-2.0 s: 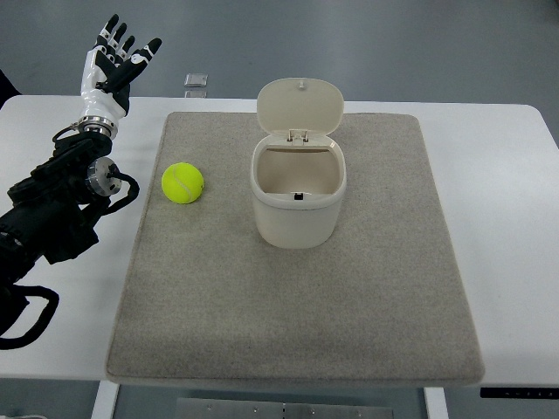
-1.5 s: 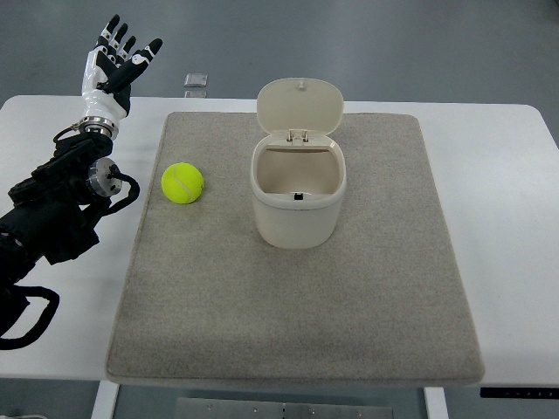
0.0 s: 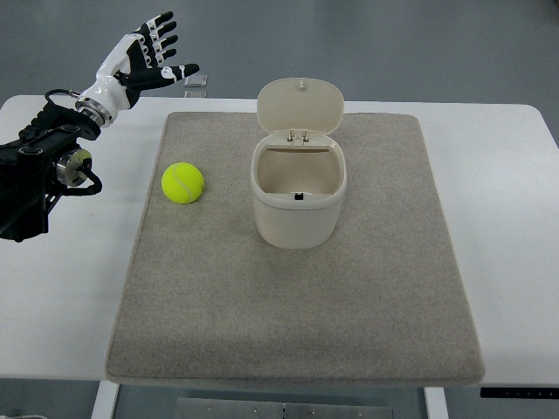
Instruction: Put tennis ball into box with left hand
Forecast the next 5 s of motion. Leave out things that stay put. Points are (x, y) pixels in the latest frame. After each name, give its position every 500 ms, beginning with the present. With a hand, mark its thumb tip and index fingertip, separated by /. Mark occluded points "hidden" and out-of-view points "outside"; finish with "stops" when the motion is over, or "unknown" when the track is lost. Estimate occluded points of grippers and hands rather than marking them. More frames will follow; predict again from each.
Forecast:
black and white left robot hand: (197, 67)/(171, 14) (174, 112)/(176, 58) (162, 146)/(183, 91) (164, 162)/(195, 109) (166, 177)/(203, 125) (169, 188)/(206, 137) (172, 200)/(208, 149) (177, 206)/(213, 156) (177, 204)/(214, 154) (170, 209)/(210, 162) (174, 208)/(209, 168)

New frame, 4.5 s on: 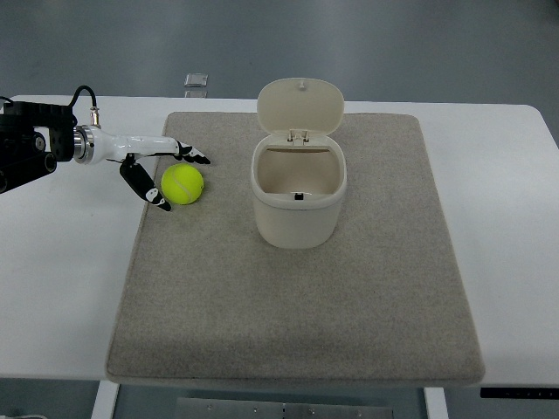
yellow tennis ball: (182, 184) (183, 183) (185, 182) (186, 182) (198, 173) (185, 156) (159, 134) (172, 135) (211, 135) (241, 133) (265, 131)
black and white left robot hand: (169, 209)/(210, 162) (174, 208)/(209, 168) (178, 207)/(209, 173) (183, 205)/(209, 178) (199, 197)/(221, 168) (191, 178)/(209, 147) (168, 154)/(186, 121) (179, 158)/(203, 120) (215, 161)/(244, 120) (245, 160)/(274, 117) (271, 157)/(297, 114)

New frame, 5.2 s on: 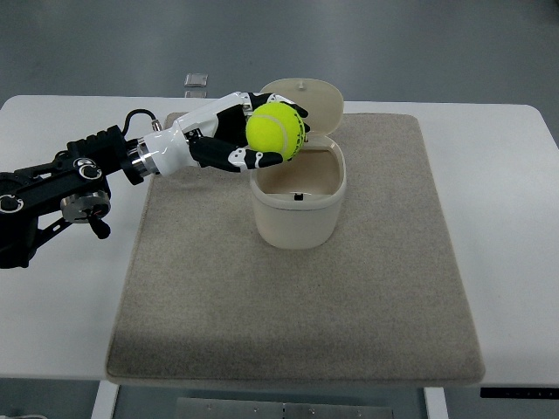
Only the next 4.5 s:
yellow tennis ball: (275, 132) (278, 132) (277, 129) (278, 130) (280, 136) (288, 164) (294, 187) stops
black and white left robot hand: (281, 158)/(307, 114) (284, 158)/(309, 114) (285, 155)/(307, 111) (286, 154)/(308, 102) (285, 145)/(305, 91) (275, 107)/(289, 72) (254, 72)/(263, 52) (187, 58)/(194, 28) (122, 42)/(124, 6) (106, 22)/(71, 2)

